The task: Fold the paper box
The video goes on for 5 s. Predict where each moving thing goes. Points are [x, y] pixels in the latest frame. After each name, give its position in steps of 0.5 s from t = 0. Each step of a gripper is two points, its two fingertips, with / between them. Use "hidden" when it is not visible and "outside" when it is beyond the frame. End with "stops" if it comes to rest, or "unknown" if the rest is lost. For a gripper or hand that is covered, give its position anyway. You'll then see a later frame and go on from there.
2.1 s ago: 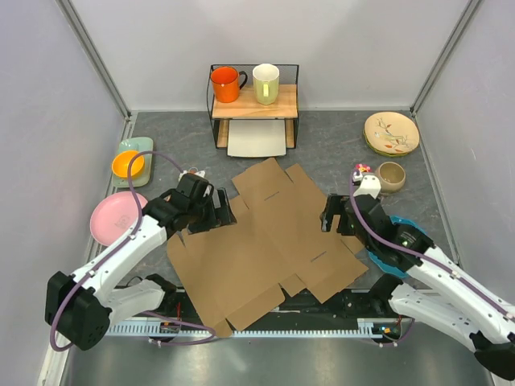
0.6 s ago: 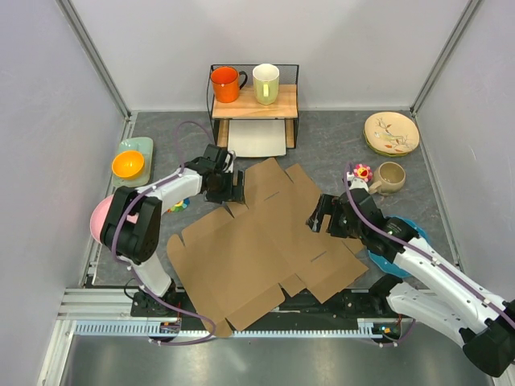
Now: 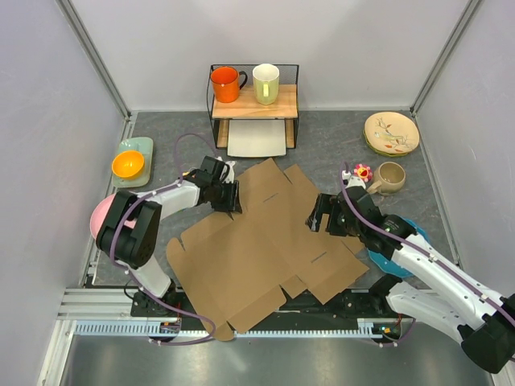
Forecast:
brown cardboard box blank: [262, 251] [266, 244] [265, 249] [269, 255] [269, 255] [272, 257] [279, 261] [286, 263] [290, 260] stops
robot's left gripper: [235, 211]/[241, 212] [230, 214]/[230, 214] [223, 226]/[223, 226] [204, 221]/[229, 216] [189, 205]/[212, 197] [209, 200]/[227, 195] [222, 203]/[224, 203] [232, 211]/[232, 211] [230, 207]/[230, 207] stops
robot's right gripper: [308, 221]/[333, 224] [306, 203]/[331, 206] [316, 209]/[342, 217] [312, 217]/[337, 224] [305, 217]/[330, 221] [304, 217]/[329, 219] [305, 218]/[330, 220] [307, 203]/[332, 205] [293, 187]/[319, 182] [287, 176]/[313, 167] [291, 175]/[315, 167]

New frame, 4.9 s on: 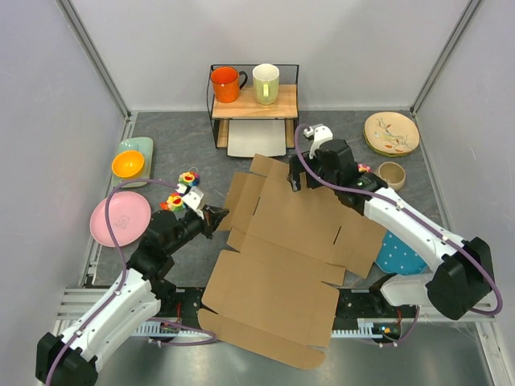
brown cardboard box blank: [291, 258] [289, 259] [285, 264] [277, 269] [277, 269] [278, 270] [278, 272] [284, 274] [285, 273] [285, 274] [280, 268]
robot's left gripper: [228, 209]/[228, 209] [228, 209]/[228, 209] [226, 210]/[226, 210] [222, 207]/[233, 215] [225, 197]/[242, 205] [219, 186]/[238, 192] [241, 198]/[249, 203] [245, 201]/[245, 201] [244, 202]/[244, 202] [240, 204]/[240, 204] [236, 202]/[239, 204]
robot's right gripper: [290, 177]/[315, 168] [282, 178]/[301, 169] [287, 183]/[293, 180] [293, 191]/[293, 191] [294, 193]/[294, 193] [295, 196]/[295, 196] [295, 198]/[295, 198] [292, 195]/[301, 188] [290, 195]/[304, 184] [289, 201]/[300, 192] [292, 198]/[293, 197]

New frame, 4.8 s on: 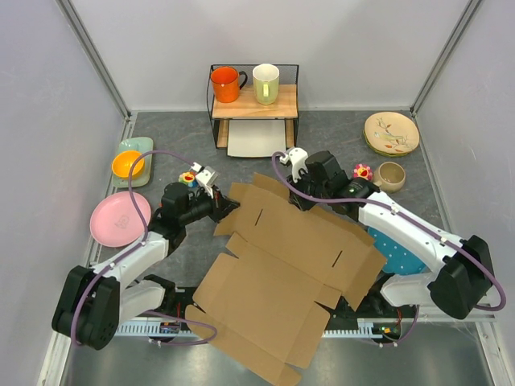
brown cardboard box blank: [284, 274] [273, 257] [272, 257] [278, 262] [281, 266] stops
robot's left gripper: [239, 203]/[239, 203] [228, 200]/[236, 204] [211, 191]/[232, 194] [219, 177]/[239, 182] [224, 165]/[243, 175] [232, 166]/[247, 182] [245, 170]/[256, 184] [260, 183]/[263, 189] [266, 192]/[269, 196] [270, 191]/[273, 195] [223, 169]/[244, 180]
robot's right gripper: [291, 199]/[293, 198] [293, 187]/[293, 187] [287, 188]/[287, 188] [287, 195]/[287, 195] [286, 199]/[286, 199] [283, 202]/[283, 202] [283, 203]/[283, 203] [286, 199]/[286, 199] stops

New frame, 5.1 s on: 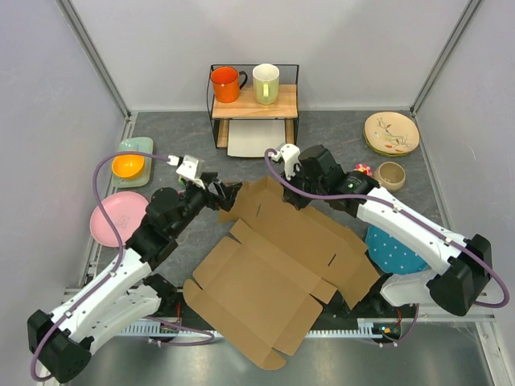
brown cardboard box blank: [278, 268] [278, 266] [279, 261] [280, 257] [274, 241] [278, 248] [283, 256] [283, 257] [283, 266] [283, 270] [283, 274]
robot's left gripper: [218, 172]/[240, 181] [207, 185]/[230, 187] [232, 197]/[236, 199] [242, 199]/[244, 200] [234, 194]/[241, 197] [218, 187]/[238, 192] [229, 188]/[245, 194] [243, 193]/[244, 193] [249, 206]/[249, 206] [248, 208]/[248, 208] [246, 210]/[249, 211]
robot's right gripper: [284, 198]/[284, 198] [285, 198]/[285, 198] [287, 196]/[287, 196] [292, 186]/[292, 186] [292, 176]/[292, 176] [289, 184]/[289, 184] [289, 191]/[289, 191] [292, 187]/[292, 187] [294, 194]/[294, 194] [292, 201]/[292, 201] [293, 207]/[293, 207]

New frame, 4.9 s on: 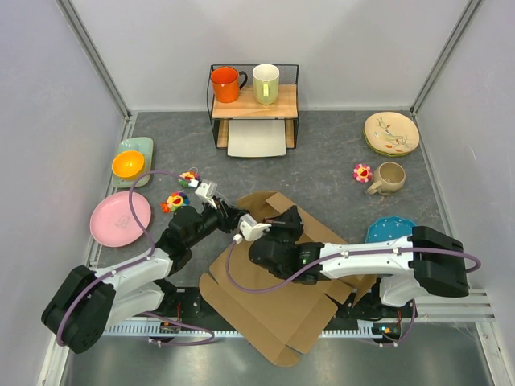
brown cardboard box blank: [283, 274] [283, 275] [278, 266] [275, 266] [274, 266] [274, 271] [275, 276] [274, 278] [274, 286] [276, 289] [277, 292]
robot's left gripper: [246, 209]/[249, 210] [249, 207]/[252, 208] [245, 196]/[248, 197] [239, 187]/[242, 188] [242, 195]/[245, 196] [247, 207]/[249, 207] [230, 203]/[234, 205] [222, 190]/[230, 189] [248, 182]/[253, 183] [250, 202]/[254, 205] [245, 219]/[251, 221]
robot's right gripper: [293, 206]/[293, 206] [294, 208]/[294, 208] [290, 197]/[290, 197] [283, 189]/[283, 189] [287, 202]/[287, 202] [292, 208]/[292, 208] [291, 208]/[291, 208] [288, 212]/[288, 212] [285, 218]/[285, 218] [281, 223]/[281, 223] [283, 224]/[283, 224]

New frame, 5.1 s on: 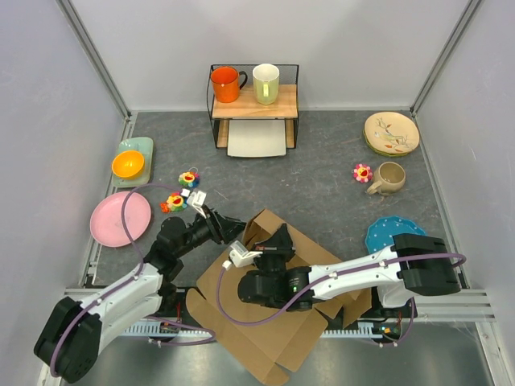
brown cardboard box blank: [277, 292] [277, 292] [278, 292] [278, 291] [279, 289] [279, 288] [281, 281] [281, 279] [283, 281] [283, 276] [279, 268]
robot's left gripper: [240, 220]/[248, 223] [237, 220]/[246, 224] [239, 234]/[250, 238] [242, 229]/[254, 236] [249, 225]/[261, 236] [259, 221]/[269, 235] [270, 220]/[271, 221] [273, 217]/[276, 221] [274, 216]/[274, 216] [268, 211]/[268, 211] [253, 201]/[253, 201]
robot's right gripper: [283, 224]/[283, 224] [283, 225]/[283, 225] [288, 224]/[288, 224] [288, 224]/[288, 224] [289, 224]/[289, 224] [292, 223]/[292, 223] [294, 221]/[294, 221] [296, 220]/[296, 220] [281, 228]/[288, 220] [261, 237]/[284, 214] [279, 203]/[314, 190]

